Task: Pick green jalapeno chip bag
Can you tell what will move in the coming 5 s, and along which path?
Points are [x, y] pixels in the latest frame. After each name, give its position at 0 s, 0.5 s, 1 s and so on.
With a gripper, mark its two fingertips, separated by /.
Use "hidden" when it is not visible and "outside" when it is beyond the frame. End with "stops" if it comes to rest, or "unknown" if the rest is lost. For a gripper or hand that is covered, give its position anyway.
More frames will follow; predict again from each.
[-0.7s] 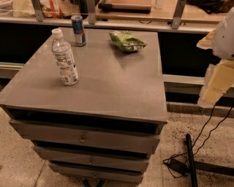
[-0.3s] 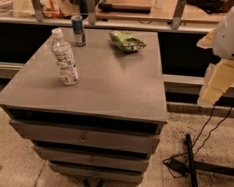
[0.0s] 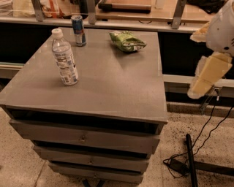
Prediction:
robot gripper: [192, 96]/[191, 38] [172, 83]/[183, 34] [163, 76]/[180, 31] [159, 72]/[179, 30] [152, 71]/[176, 33] [142, 70]/[168, 36] [127, 64]/[151, 35] [119, 60]/[141, 33] [119, 54]/[139, 31] [120, 49]/[136, 32] [122, 44]/[131, 34]

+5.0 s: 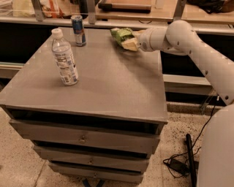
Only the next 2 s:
green jalapeno chip bag: [125, 38] [121, 38] [121, 34] [122, 30] [124, 26]
robot gripper: [122, 44]/[131, 34] [123, 38]/[128, 32] [125, 33]/[129, 28] [128, 28]/[132, 23] [131, 23]/[134, 17]

